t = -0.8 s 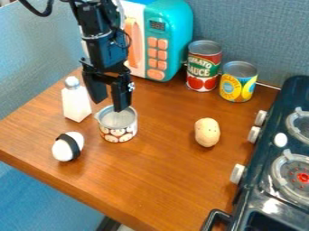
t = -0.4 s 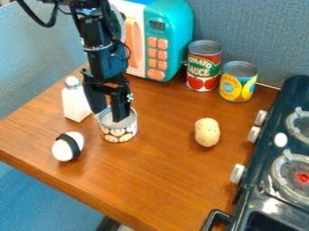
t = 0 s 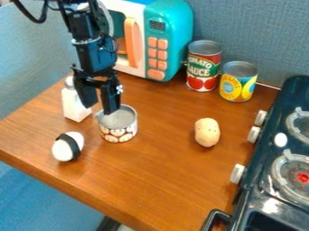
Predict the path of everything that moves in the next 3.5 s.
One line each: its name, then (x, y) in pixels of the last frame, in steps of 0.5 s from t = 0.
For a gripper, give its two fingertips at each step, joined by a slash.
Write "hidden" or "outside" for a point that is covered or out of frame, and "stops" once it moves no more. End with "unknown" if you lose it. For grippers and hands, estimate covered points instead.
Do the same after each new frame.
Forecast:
short mushroom can with gray lid: (118, 123) (119, 124) (121, 126) (134, 138) (156, 159) (165, 169) stops
black robot gripper: (90, 106)/(112, 113) (98, 110)/(118, 120) (104, 114)/(124, 125) (117, 126)/(137, 140) (138, 146)/(157, 162) (132, 141)/(153, 156) (108, 118)/(130, 129) (83, 94)/(107, 102)

